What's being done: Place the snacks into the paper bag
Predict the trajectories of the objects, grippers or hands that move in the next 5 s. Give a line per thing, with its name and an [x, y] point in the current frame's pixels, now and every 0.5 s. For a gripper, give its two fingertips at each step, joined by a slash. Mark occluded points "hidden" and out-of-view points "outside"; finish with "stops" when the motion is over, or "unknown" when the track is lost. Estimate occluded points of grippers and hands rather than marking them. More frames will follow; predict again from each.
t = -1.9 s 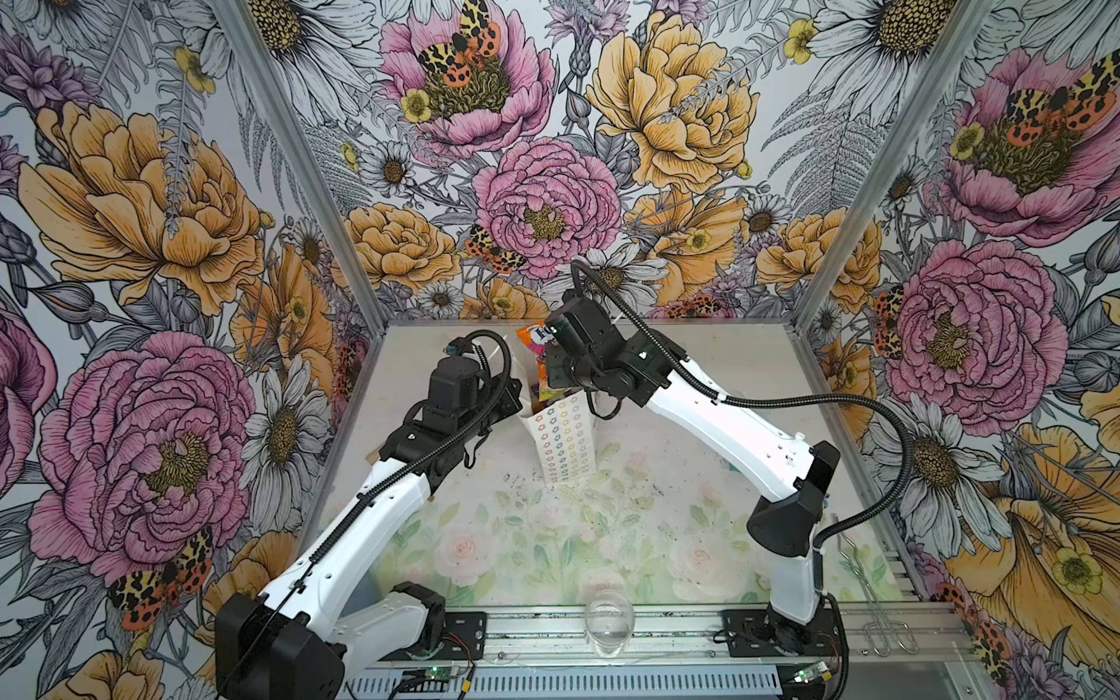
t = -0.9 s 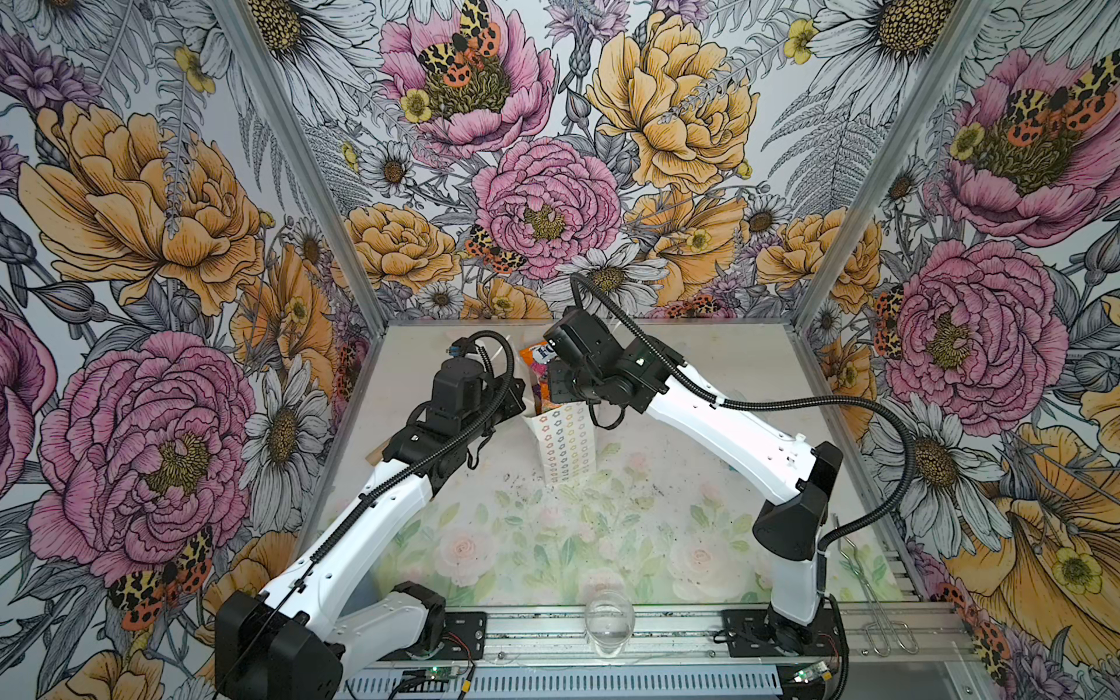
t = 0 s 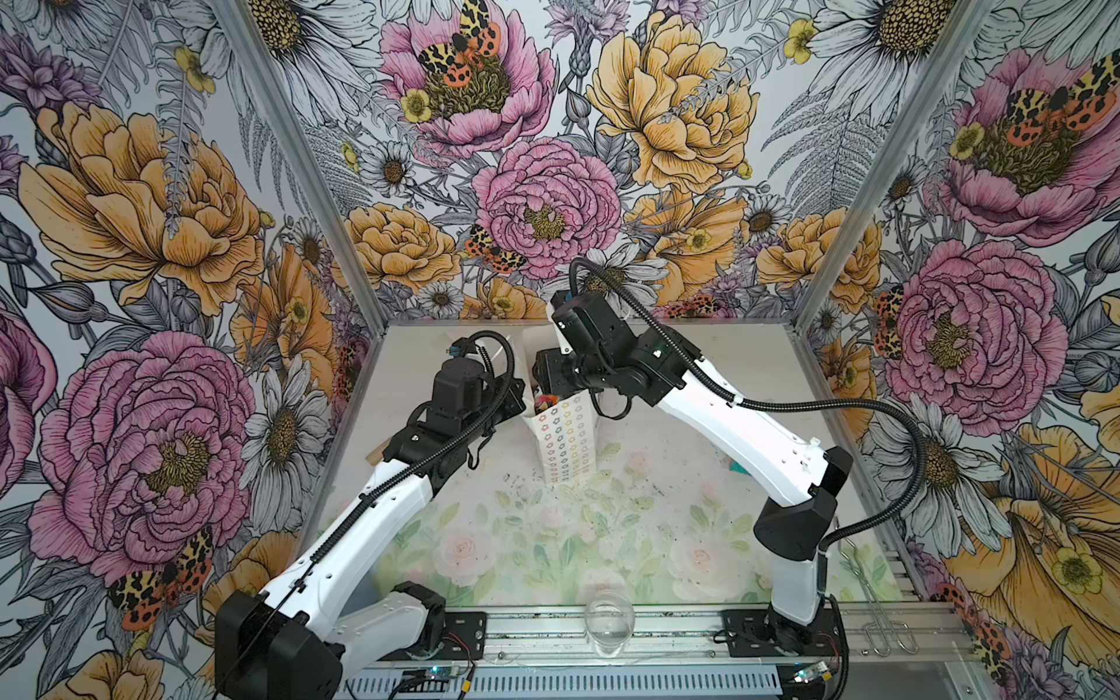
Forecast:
right gripper: [534, 381]/[548, 364] [586, 362]/[597, 346] [651, 393]/[667, 374] [715, 424]/[737, 402] [764, 456]/[782, 422] [787, 488]/[790, 432] [791, 496]/[790, 432] [782, 488]/[785, 426] [772, 480]/[776, 420] [764, 475]/[765, 417] [761, 467]/[759, 420]

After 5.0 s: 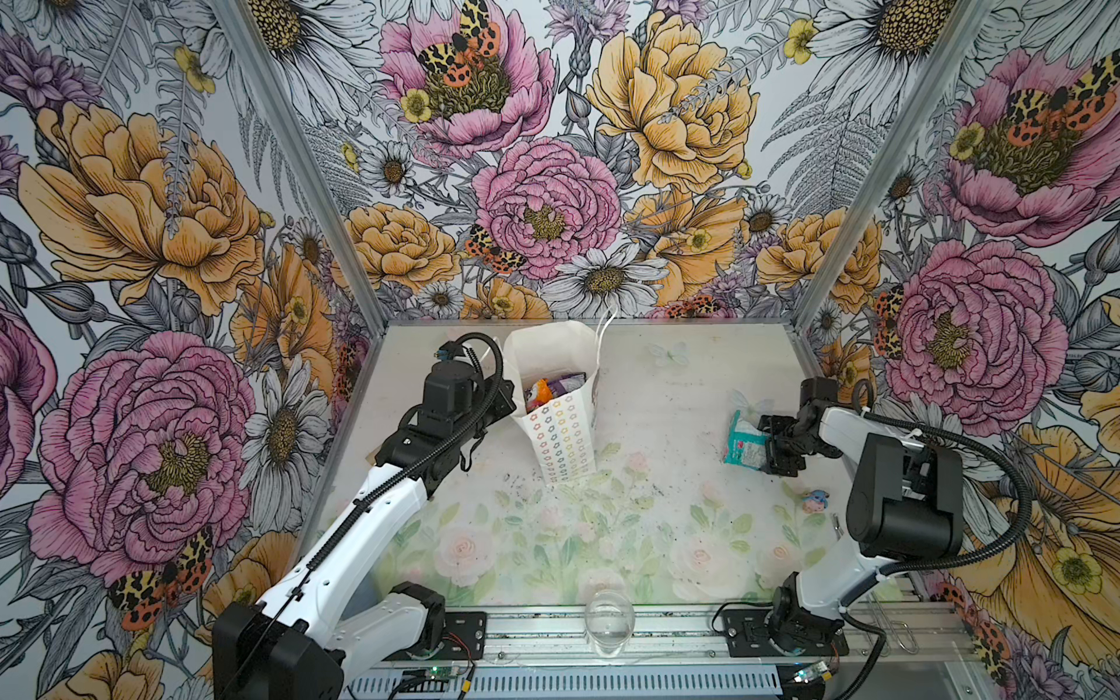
teal snack packet: [754, 443] [754, 437] [759, 422] [752, 322] [686, 270] [598, 280] [567, 296] [554, 310] [548, 320] [544, 332] [543, 343]
right gripper: [761, 467]/[759, 420] [759, 448]/[759, 434] [768, 425]/[767, 416] [761, 329]/[759, 319] [694, 279]/[692, 267] [602, 286]/[601, 275] [569, 303]/[569, 293] [555, 316]/[555, 306] [550, 324]/[550, 315] [544, 335]/[545, 325] [543, 347]/[545, 336]

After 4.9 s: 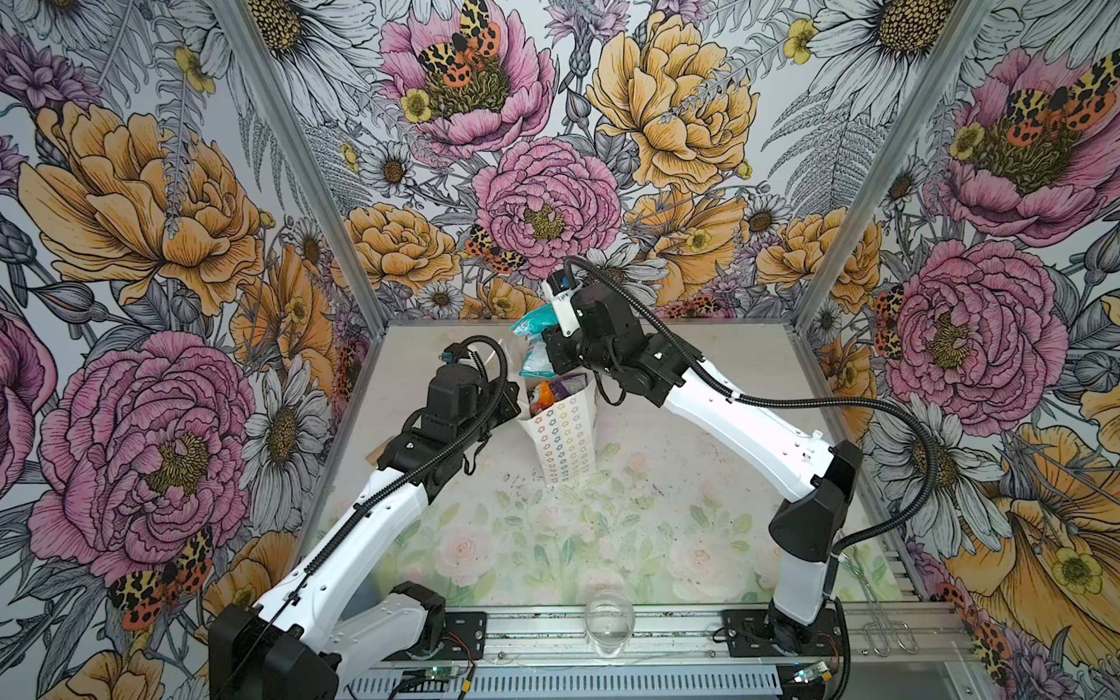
teal snack packet: [543, 341] [546, 352] [549, 366] [551, 373] [552, 380] [553, 384] [552, 389] stops
left gripper: [520, 392]/[523, 397] [520, 392]/[523, 397] [520, 392]/[523, 397] [521, 392]/[524, 397] [521, 392]/[525, 397] [521, 392]/[525, 397] [521, 391]/[525, 397] [519, 387]/[526, 394] [512, 375]/[526, 385] [506, 370]/[524, 376] [504, 365]/[525, 370]
right gripper: [543, 345]/[544, 334] [546, 355]/[548, 345] [549, 367]/[551, 357] [548, 375]/[550, 364] [547, 381]/[549, 371] stops

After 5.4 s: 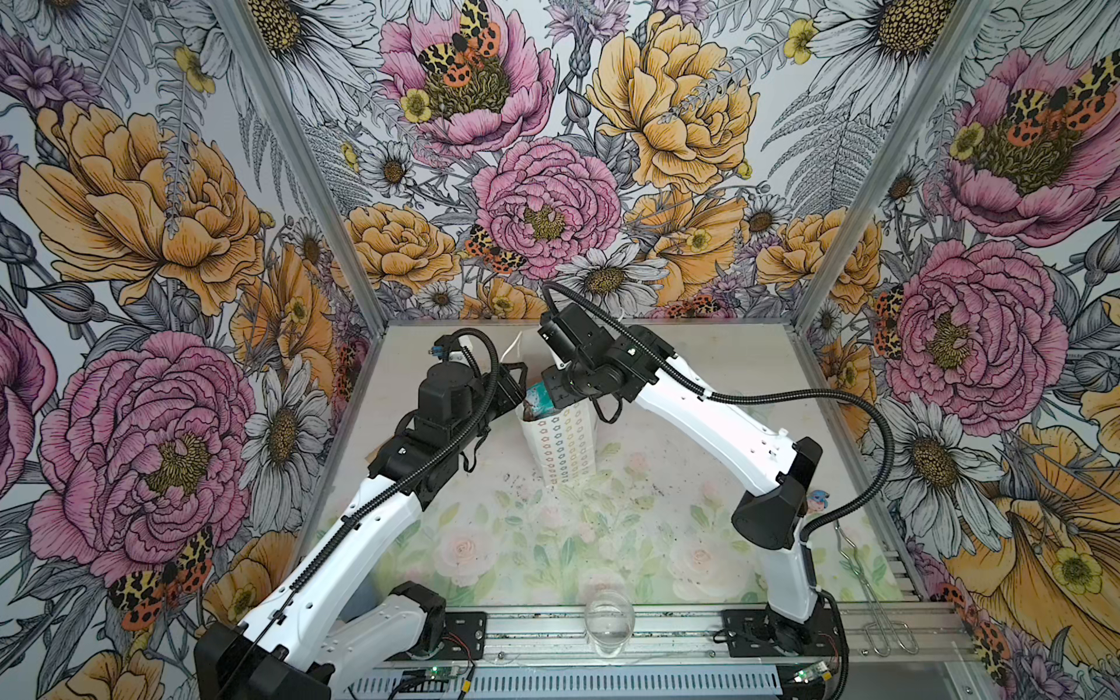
left gripper: [504, 362]/[527, 366] [502, 357]/[525, 357] [478, 358]/[502, 350] [450, 367]/[475, 353] [443, 375]/[466, 358] [444, 378]/[466, 363] [448, 388]/[472, 375] [448, 400]/[473, 388] [444, 407]/[470, 395] [440, 415]/[468, 402] [437, 413]/[466, 402]
right gripper: [541, 387]/[555, 369] [547, 377]/[560, 361] [594, 365]/[606, 352] [679, 367]/[696, 358] [718, 372]/[740, 366] [723, 356]/[749, 353] [716, 358]/[745, 356] [726, 381]/[756, 379] [733, 395]/[763, 393] [735, 401]/[764, 401] [732, 406]/[763, 406]

